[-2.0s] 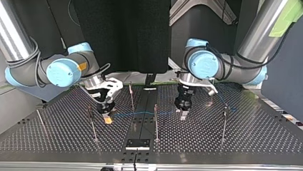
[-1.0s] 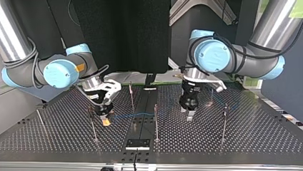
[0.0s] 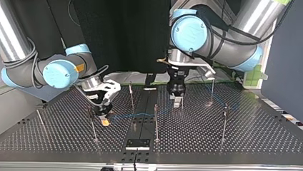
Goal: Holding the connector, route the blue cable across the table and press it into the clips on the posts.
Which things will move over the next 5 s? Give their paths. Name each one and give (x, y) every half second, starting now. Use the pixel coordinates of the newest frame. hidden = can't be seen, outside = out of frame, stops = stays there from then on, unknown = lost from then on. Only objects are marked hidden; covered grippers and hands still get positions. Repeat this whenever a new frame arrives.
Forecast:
robot's left gripper: (175, 102) (160, 99) (139, 90) (113, 80) (131, 83) (139, 100) (138, 110) (138, 117) (140, 118) (143, 116) (144, 106)
robot's right gripper: (109, 118) (109, 118) (109, 118) (109, 118) (109, 118) (109, 118) (109, 118) (109, 118) (109, 118) (111, 117) (115, 107)

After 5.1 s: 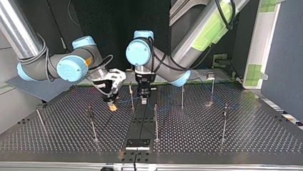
blue cable with connector: (177, 97) (176, 94) (174, 92) (174, 91) (173, 91) (173, 92) (172, 93) (170, 93) (169, 94) (167, 93) (166, 93)
robot's left gripper: (144, 103) (142, 94) (144, 81) (139, 82) (139, 84) (139, 89) (142, 95) (141, 95) (143, 91) (137, 81) (119, 77)
robot's right gripper: (116, 104) (115, 94) (116, 85) (117, 78) (114, 80) (112, 83) (108, 87) (105, 88) (103, 88) (100, 88) (98, 87)

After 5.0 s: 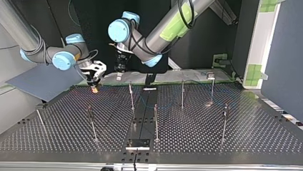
blue cable with connector: (166, 93) (165, 93) (165, 93) (165, 93) (165, 93) (164, 93) (164, 93) (162, 94) (158, 95) (155, 95) (153, 96)
robot's left gripper: (119, 77) (119, 77) (118, 76) (117, 80) (116, 87) (116, 89) (116, 88) (112, 90) (107, 91) (102, 92) (105, 93)
robot's right gripper: (98, 87) (93, 88) (93, 88) (93, 88) (93, 88) (93, 88) (92, 90) (88, 93) (79, 100) (73, 104) (69, 106)

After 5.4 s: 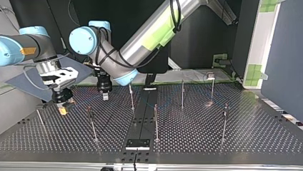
robot's left gripper: (106, 99) (108, 113) (108, 116) (107, 114) (109, 110) (98, 97) (99, 96) (97, 97) (103, 95) (112, 79) (125, 67)

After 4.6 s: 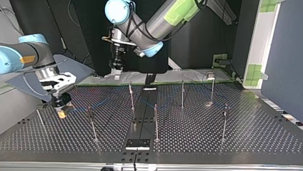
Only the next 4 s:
robot's left gripper: (115, 77) (130, 67) (145, 64) (154, 61) (155, 56) stops

